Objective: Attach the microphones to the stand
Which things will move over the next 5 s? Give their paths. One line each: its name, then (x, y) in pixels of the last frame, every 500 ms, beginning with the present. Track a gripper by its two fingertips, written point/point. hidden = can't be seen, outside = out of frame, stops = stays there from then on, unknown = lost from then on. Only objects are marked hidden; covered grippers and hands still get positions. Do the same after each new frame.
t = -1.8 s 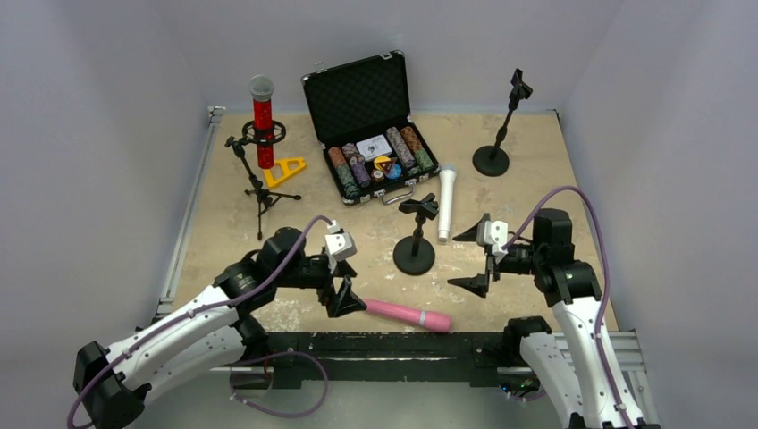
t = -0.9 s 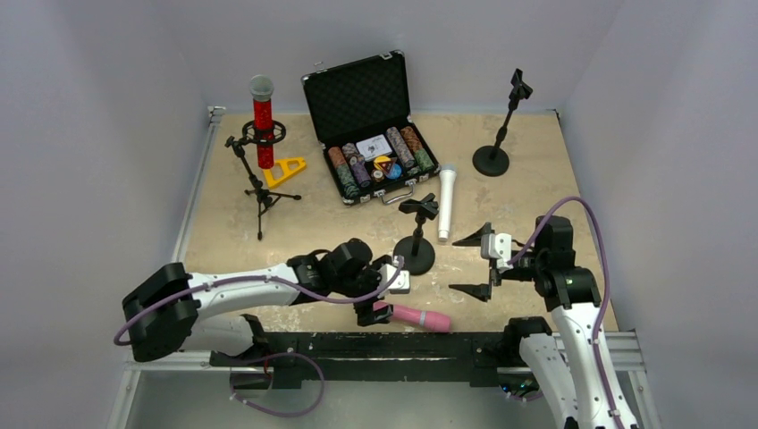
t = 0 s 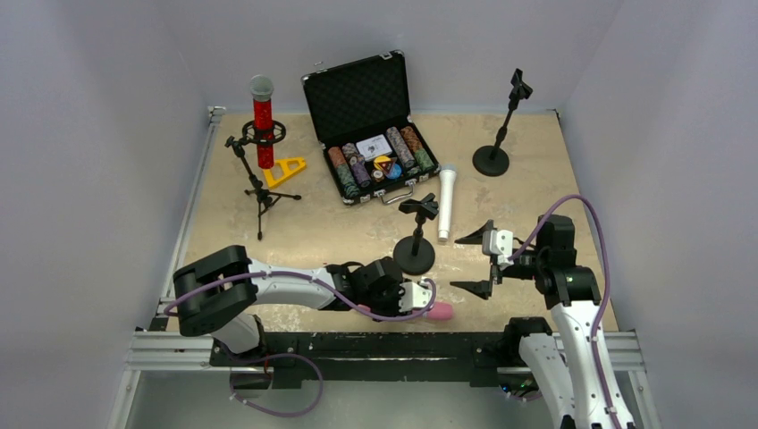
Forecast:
pink microphone: (410, 312) (391, 308) (383, 288) (375, 265) (370, 244) (367, 236) (364, 227) (368, 229) (376, 218) (387, 203) (394, 196)
robot's left gripper: (399, 303)/(399, 316) (383, 302)/(385, 316) (370, 286)/(374, 300) (361, 267)/(367, 281) (358, 249)/(364, 262) (352, 234)/(359, 246) (353, 237)/(360, 248) (357, 241)/(363, 252) (365, 232)/(372, 244) (377, 206)/(384, 218) (386, 204)/(392, 216)
robot's right gripper: (451, 281)/(455, 241) (451, 280)/(456, 241) (452, 278)/(458, 239) (453, 278)/(458, 239) (452, 278)/(458, 239) (452, 278)/(457, 240) (452, 279)/(457, 240) (453, 280)/(456, 242) (444, 265)/(442, 225) (431, 227)/(430, 187) (424, 222)/(422, 192)

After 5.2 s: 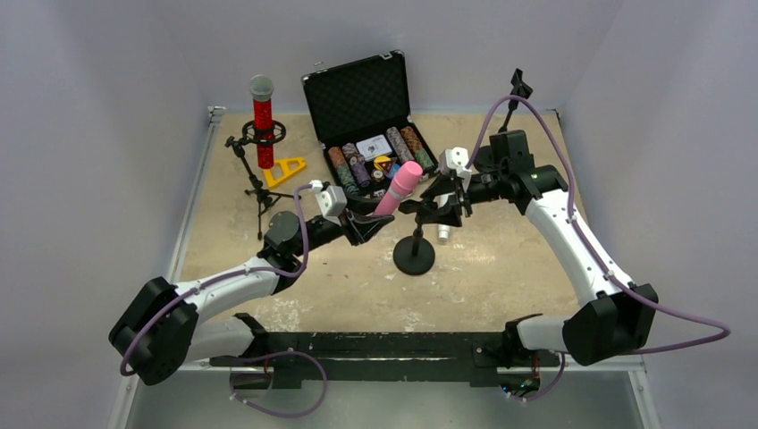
pink microphone: (396, 196) (400, 200) (402, 202) (404, 204) (406, 206) (406, 206) (407, 207) (404, 212) (404, 212) (404, 212) (387, 214)
black round-base microphone stand: (416, 238) (416, 238) (413, 240) (412, 243) (412, 245) (412, 245) (412, 245) (412, 245) (412, 245) (412, 245) (398, 247)
robot's left gripper: (387, 203)/(393, 215) (393, 205)/(398, 217) (403, 208)/(406, 220) (405, 211)/(408, 222) (403, 210)/(407, 222) (405, 213)/(408, 225) (405, 212)/(408, 224) (387, 203)/(397, 233) (392, 196)/(402, 232) (408, 199)/(413, 230) (396, 208)/(400, 224)
robot's right gripper: (423, 219)/(421, 197) (421, 212)/(420, 200) (420, 214)/(419, 201) (422, 216)/(421, 203) (424, 228)/(421, 203) (424, 220)/(423, 210) (428, 232)/(424, 198) (437, 238)/(436, 200) (444, 252)/(443, 211) stops

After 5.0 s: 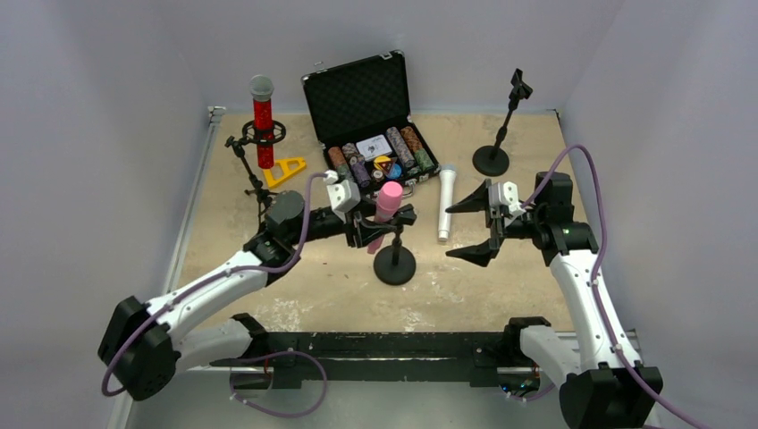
pink microphone: (385, 214) (290, 187) (268, 181) stops
black round-base microphone stand: (397, 248) (308, 218) (288, 211) stops
robot's left gripper: (390, 209)/(396, 225) (283, 180)/(301, 185) (256, 174)/(277, 175) (227, 182)/(269, 181) (244, 216)/(283, 225) (291, 234)/(317, 250) (332, 257)/(351, 277) (329, 245)/(350, 272) (319, 246)/(341, 274) stops
robot's right gripper: (446, 251)/(446, 210) (447, 251)/(446, 210) (448, 251)/(447, 210) (448, 250)/(448, 209) (453, 245)/(459, 205) (460, 231)/(473, 194) (467, 221)/(488, 189) (471, 220)/(494, 191) (473, 217)/(497, 189) (475, 214)/(499, 186) (476, 210)/(501, 185)

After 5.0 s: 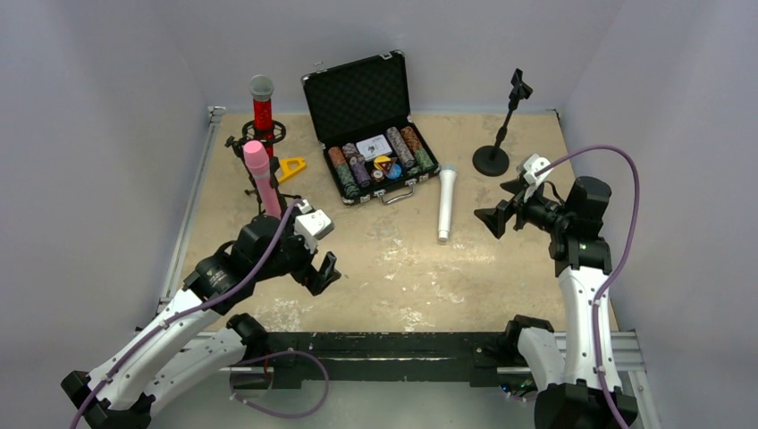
black round-base microphone stand: (500, 133) (500, 133) (500, 133) (500, 133) (500, 133) (500, 133) (499, 132) (496, 130) (494, 156) (484, 194) (475, 223)
robot's right gripper: (476, 210)/(501, 185) (482, 199)/(511, 180) (489, 190)/(519, 176) (491, 185)/(522, 172) (486, 169)/(519, 161) (491, 124)/(524, 124) (489, 119)/(518, 116) (500, 108)/(506, 106) (494, 135)/(497, 134) (478, 180)/(481, 178) (467, 209)/(474, 201)

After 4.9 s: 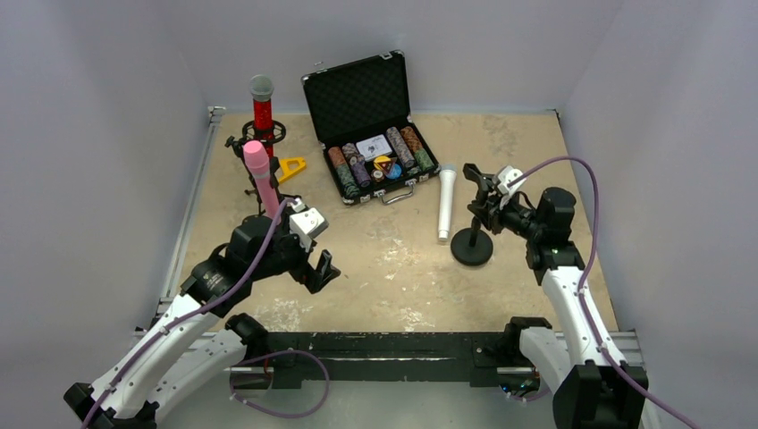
white microphone: (447, 203) (447, 203) (447, 203) (447, 203) (447, 203) (447, 203) (447, 203) (447, 203) (446, 203) (439, 206) (393, 232)
robot's left gripper: (317, 244)/(339, 271) (318, 244)/(340, 272) (318, 245)/(340, 272) (339, 250)/(362, 266) (365, 266)/(391, 279) (383, 257)/(412, 270) (387, 244)/(419, 255) (420, 223)/(445, 230) (430, 228)/(449, 232) (436, 231)/(447, 233) (377, 264)/(387, 268)
robot's right gripper: (468, 205)/(472, 201) (470, 222)/(493, 201) (486, 239)/(512, 215) stops

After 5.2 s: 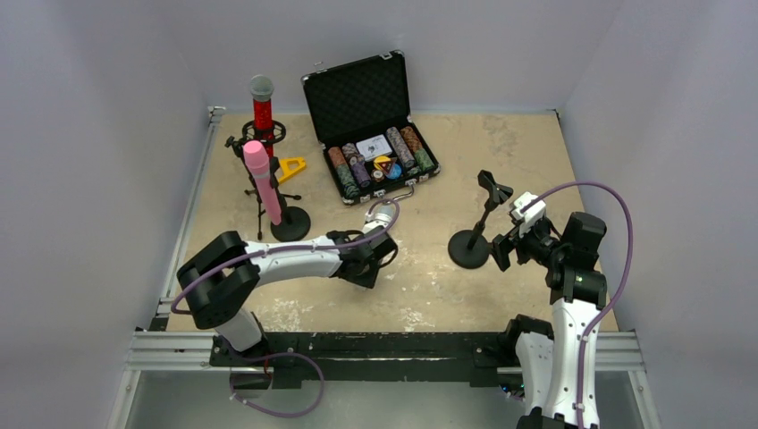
white microphone: (373, 243) (365, 249) (370, 251) (364, 251) (361, 252) (351, 239) (339, 245) stops
black round-base microphone stand: (477, 226) (477, 226) (477, 226) (477, 226) (477, 226) (477, 226) (477, 226) (477, 226) (477, 226) (466, 232) (444, 243)
robot's left gripper: (358, 278)/(369, 282) (350, 256)/(376, 263) (360, 237)/(379, 242) (365, 237)/(381, 242) (366, 239)/(377, 244) (350, 231)/(358, 242) (343, 235)/(350, 247) stops
robot's right gripper: (486, 244)/(512, 221) (486, 244)/(512, 221) (486, 244)/(512, 221) (486, 244)/(512, 221) (486, 244)/(512, 221) (484, 244)/(509, 215) (487, 235)/(509, 202) (488, 196)/(514, 164) (479, 179)/(497, 162) (476, 181)/(480, 176) (437, 213)/(437, 206)

